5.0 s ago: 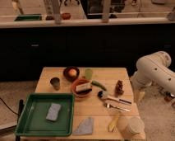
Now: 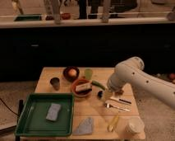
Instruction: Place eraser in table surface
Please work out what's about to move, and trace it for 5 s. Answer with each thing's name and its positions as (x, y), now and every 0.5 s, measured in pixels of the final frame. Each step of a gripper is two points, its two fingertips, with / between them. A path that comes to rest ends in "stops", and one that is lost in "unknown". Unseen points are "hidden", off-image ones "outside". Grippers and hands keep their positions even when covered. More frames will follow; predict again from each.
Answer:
robot's right gripper: (101, 100)/(108, 83) (96, 99)/(103, 83) (93, 100)/(101, 83) (89, 100)/(98, 84) (93, 99)/(98, 90) (96, 98)/(100, 92) (92, 101)/(99, 86) (88, 102)/(92, 84) (84, 100)/(85, 82) (83, 98)/(82, 81) (82, 97)/(79, 80)

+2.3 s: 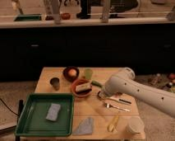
robot's right gripper: (98, 97)/(100, 93) (92, 100)/(98, 89) (90, 102)/(96, 84) (86, 101)/(88, 83) (84, 99)/(83, 81) (83, 97)/(81, 80) (81, 96)/(78, 79) (79, 92)/(78, 81) (80, 92)/(78, 80) (80, 93)/(79, 81) (82, 94)/(81, 82)

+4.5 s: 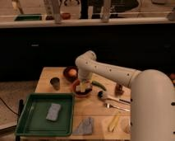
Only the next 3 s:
robot's right gripper: (80, 93)/(79, 81) (82, 94)/(81, 82) (83, 95)/(82, 84) (82, 90)/(82, 87) (81, 89)/(81, 88) (81, 86)/(81, 85) (83, 84)/(83, 83)

